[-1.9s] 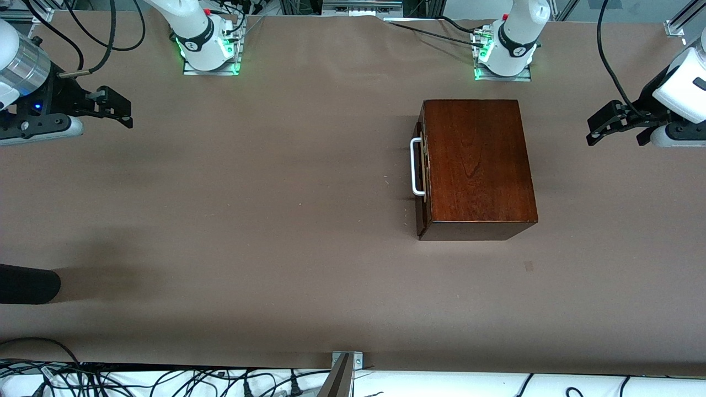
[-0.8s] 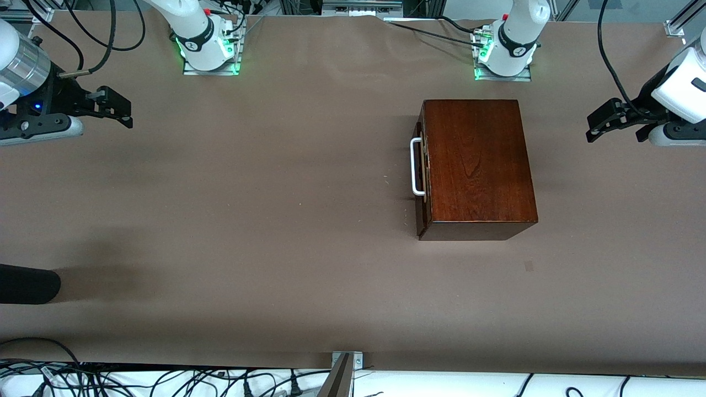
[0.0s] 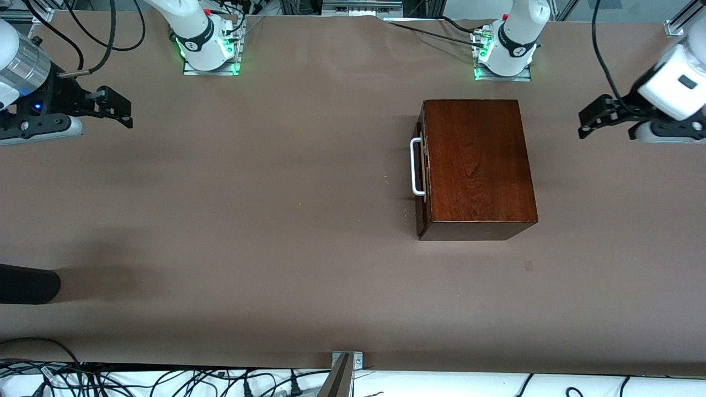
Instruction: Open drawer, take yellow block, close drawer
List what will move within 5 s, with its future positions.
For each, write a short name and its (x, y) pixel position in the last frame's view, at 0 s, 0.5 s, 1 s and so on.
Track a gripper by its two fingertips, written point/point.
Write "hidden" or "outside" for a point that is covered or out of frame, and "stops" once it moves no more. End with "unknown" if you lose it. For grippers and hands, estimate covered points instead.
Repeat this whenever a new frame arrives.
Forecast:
robot's left gripper: (582, 132)/(629, 134) (507, 127)/(551, 137) (435, 143)/(474, 150) (411, 151)/(449, 157) (412, 153)/(450, 158) (414, 153)/(452, 159) (415, 154)/(453, 159) (404, 154)/(440, 157) (391, 161)/(424, 163) (385, 158)/(416, 158) (388, 159)/(417, 157)

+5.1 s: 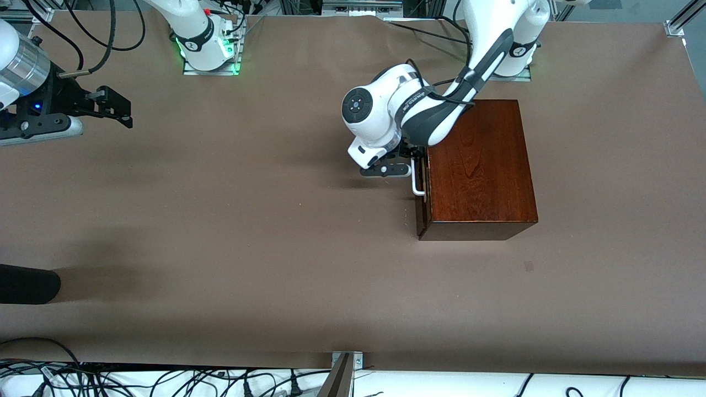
wooden drawer with white handle: (468, 168) (463, 168) (455, 168) (447, 168) (438, 168) (428, 168) stops
yellow block: hidden hidden (425, 153) (419, 153) (411, 153) (401, 152) stops
robot's left gripper: (386, 158)/(416, 157) (380, 162)/(410, 160) (371, 163)/(400, 161) (359, 162)/(389, 161) (354, 161)/(383, 161) (343, 159)/(372, 159) (342, 158)/(373, 159) (375, 149)/(411, 150) (450, 151)/(494, 155) (541, 152)/(589, 160) (606, 147)/(655, 147)
robot's right gripper: (84, 130)/(129, 124) (84, 130)/(129, 124) (84, 130)/(129, 124) (84, 130)/(129, 124) (84, 130)/(129, 124) (84, 130)/(129, 124) (84, 130)/(129, 124) (84, 130)/(129, 124) (85, 131)/(131, 124) (121, 141)/(162, 131) (213, 128)/(249, 105)

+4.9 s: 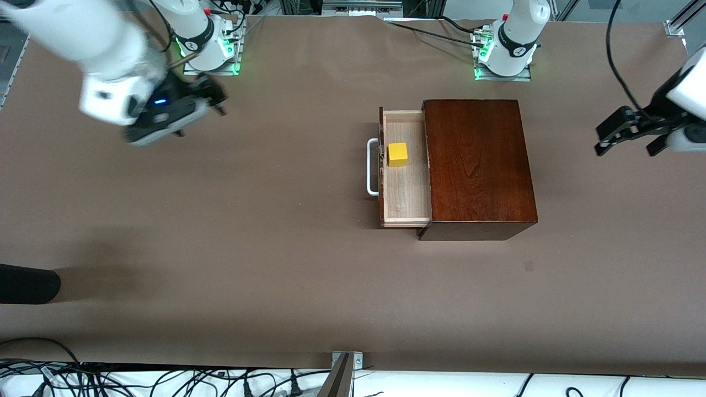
yellow block: (397, 154) (397, 154) (397, 154) (397, 154) (397, 154) (397, 154) (397, 154) (393, 148) (378, 144) (323, 160) (266, 175)
robot's left gripper: (596, 150)/(646, 151) (601, 141)/(649, 142) (602, 140)/(649, 140) (601, 138)/(649, 138) (602, 134)/(649, 134) (600, 133)/(648, 134) (599, 133)/(647, 134) (598, 133)/(645, 133) (597, 133)/(645, 133) (593, 133)/(641, 134) (523, 118)/(568, 127)
robot's right gripper: (179, 133)/(218, 114) (300, 119)/(327, 91) (374, 131)/(385, 102) (394, 151)/(394, 123) (400, 158)/(397, 132) (400, 162)/(397, 136) (399, 161)/(397, 145) (397, 160)/(396, 144) (384, 149)/(384, 131) (329, 169)/(339, 149) (242, 186)/(261, 168)

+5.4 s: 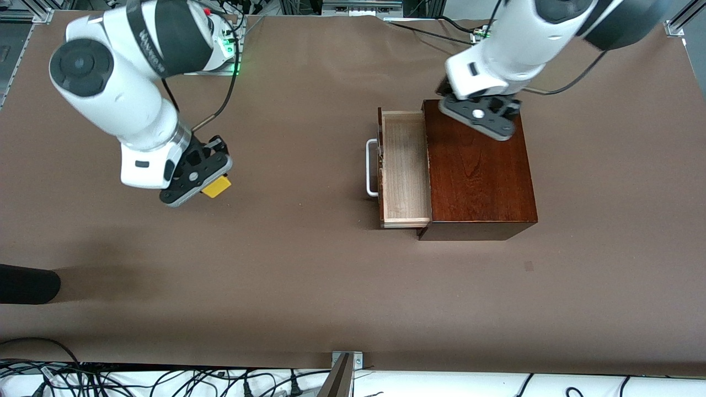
wooden drawer with white handle: (425, 168) (425, 168) (425, 168) (425, 168) (432, 168) (444, 168) (464, 168) stops
yellow block: (215, 183) (175, 191) (170, 195) (183, 199) (192, 202) (197, 204) stops
robot's left gripper: (451, 104)/(488, 122) (394, 105)/(418, 137) (366, 138)/(369, 171) (357, 158)/(352, 187) (362, 157)/(357, 186) (385, 154)/(382, 184) (405, 156)/(404, 187) (411, 157)/(411, 188) (413, 152)/(419, 185) (478, 161)/(500, 196) (485, 147)/(511, 182)
robot's right gripper: (203, 189)/(223, 174) (157, 196)/(178, 187) (156, 194)/(176, 188) (176, 199)/(193, 196) (186, 205)/(203, 202) (190, 207)/(206, 205) (186, 208)/(207, 205) (149, 207)/(183, 203) (101, 171)/(142, 164) (85, 148)/(128, 140) (81, 148)/(125, 141)

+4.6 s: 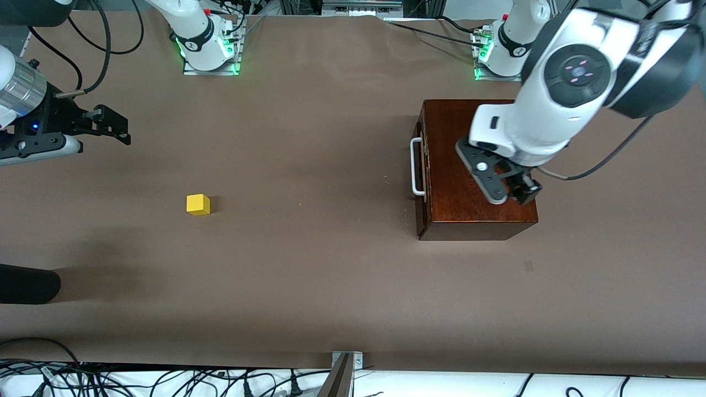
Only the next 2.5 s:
robot's left gripper: (486, 160)/(509, 195) (484, 145)/(511, 179) (550, 147)/(594, 167) (585, 167)/(633, 173) (588, 162)/(634, 163) (591, 159)/(637, 160)

